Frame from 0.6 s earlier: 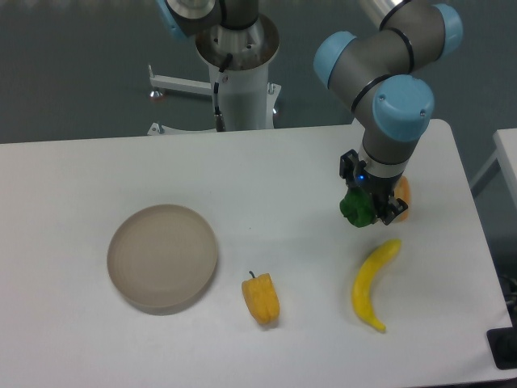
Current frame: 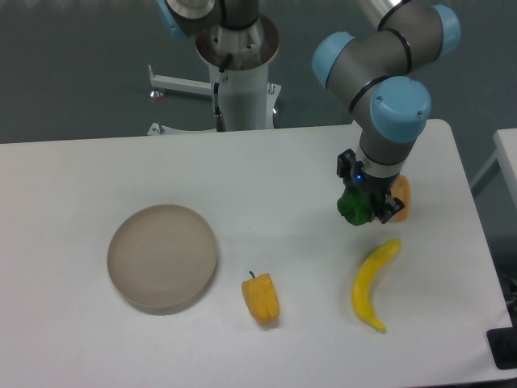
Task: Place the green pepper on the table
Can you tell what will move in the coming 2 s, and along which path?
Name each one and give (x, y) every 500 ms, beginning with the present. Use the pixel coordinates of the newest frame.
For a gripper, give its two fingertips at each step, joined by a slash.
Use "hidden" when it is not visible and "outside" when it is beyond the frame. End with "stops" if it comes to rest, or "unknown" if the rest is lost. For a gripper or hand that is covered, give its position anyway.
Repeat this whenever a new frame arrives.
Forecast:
green pepper: (356, 206) (296, 179) (271, 176) (272, 177) (276, 176)
robot gripper: (347, 193)/(375, 218) (292, 169)/(314, 192) (268, 167)/(288, 191) (293, 181)/(322, 212) (332, 203)/(366, 240)

